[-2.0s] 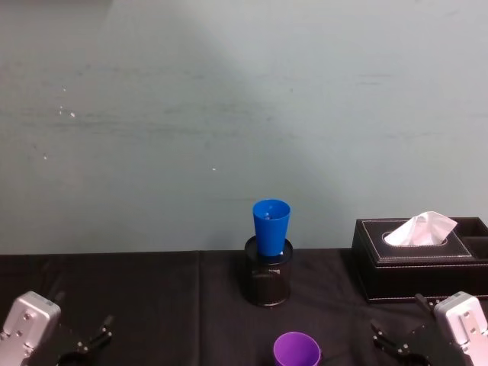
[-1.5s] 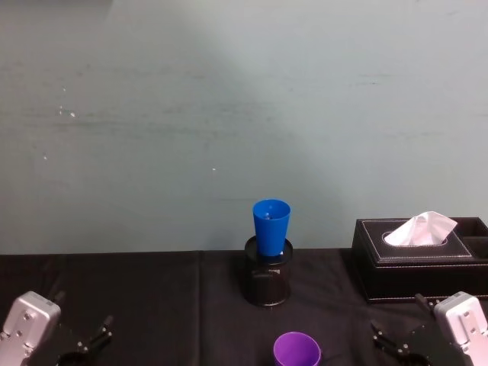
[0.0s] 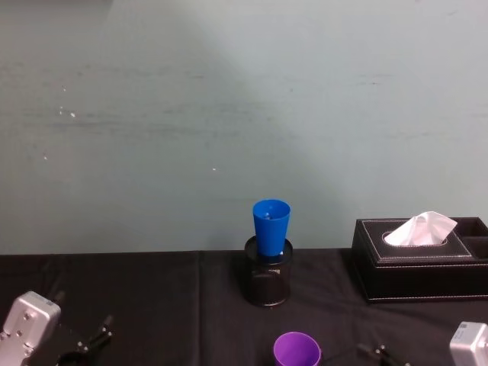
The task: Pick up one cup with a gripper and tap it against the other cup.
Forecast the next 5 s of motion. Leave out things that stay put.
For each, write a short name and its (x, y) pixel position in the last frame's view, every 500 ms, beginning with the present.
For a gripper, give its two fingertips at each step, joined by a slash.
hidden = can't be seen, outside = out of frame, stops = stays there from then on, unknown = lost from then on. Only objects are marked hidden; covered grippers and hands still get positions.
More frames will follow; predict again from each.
purple plastic cup: (296, 360) (296, 360) (296, 360) (296, 360) (296, 360) (296, 360) (293, 341) (293, 311) (292, 303) stops
right gripper: (335, 364)/(359, 347) (314, 364)/(335, 353) (294, 364)/(316, 343) (279, 364)/(302, 336) (275, 364)/(297, 338) (275, 364)/(293, 342) (271, 348)/(291, 319) (270, 316)/(290, 288) (268, 307)/(289, 281) stops

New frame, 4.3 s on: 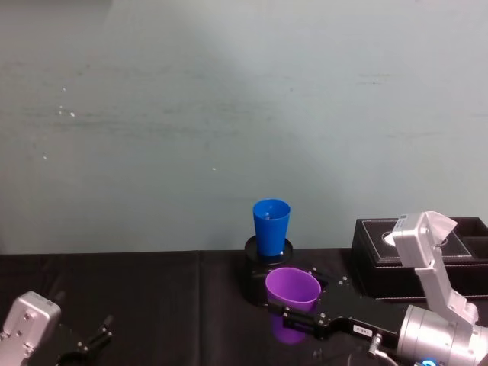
purple plastic cup: (292, 303) (292, 303) (292, 303) (292, 303) (292, 303) (292, 303) (292, 303) (291, 295) (291, 279) (288, 263) (284, 253)
right gripper: (268, 307)/(289, 281) (268, 307)/(289, 281) (268, 307)/(289, 281) (268, 307)/(289, 281) (268, 307)/(289, 281) (268, 307)/(289, 281) (268, 307)/(289, 281) (268, 297)/(289, 272) (268, 278)/(289, 256) (265, 260)/(287, 241) (262, 250)/(284, 232)

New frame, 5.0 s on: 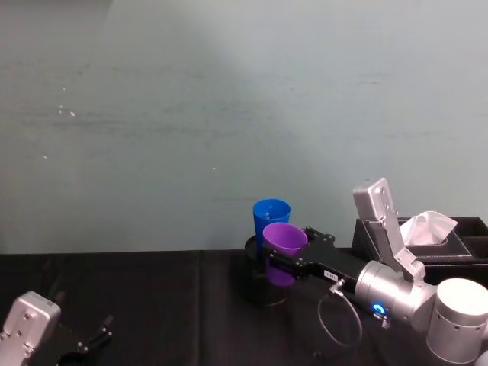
purple plastic cup: (284, 253) (280, 247) (278, 240) (278, 233) stops
right gripper: (262, 250)/(284, 232) (258, 242)/(280, 225) (255, 236)/(278, 219) (256, 229)/(278, 213) stops

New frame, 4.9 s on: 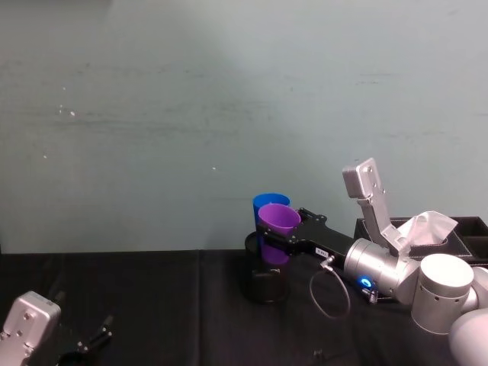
purple plastic cup: (278, 233) (278, 233) (278, 233) (278, 233) (278, 233) (278, 233) (278, 233) (276, 238) (274, 258) (277, 288) (280, 318)
right gripper: (256, 228)/(278, 212) (256, 228)/(278, 212) (256, 228)/(278, 212) (256, 228)/(278, 212) (256, 228)/(278, 212) (256, 228)/(278, 212) (256, 228)/(278, 212) (254, 233)/(276, 217) (252, 254)/(274, 236) (255, 286)/(277, 265) (258, 318)/(280, 294)

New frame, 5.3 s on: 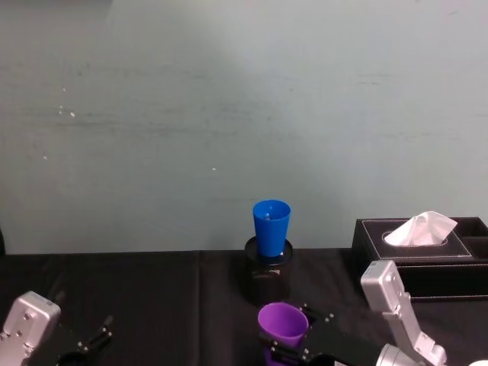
purple plastic cup: (281, 336) (279, 346) (278, 352) (280, 355) stops
right gripper: (259, 337)/(281, 312) (257, 349)/(278, 323) (257, 355)/(278, 329) (258, 358)/(279, 332) (257, 360)/(281, 331) (255, 362)/(284, 326) (264, 342)/(298, 307) (287, 292)/(328, 266) (316, 300)/(359, 281) (311, 307)/(355, 289) (313, 307)/(356, 288)

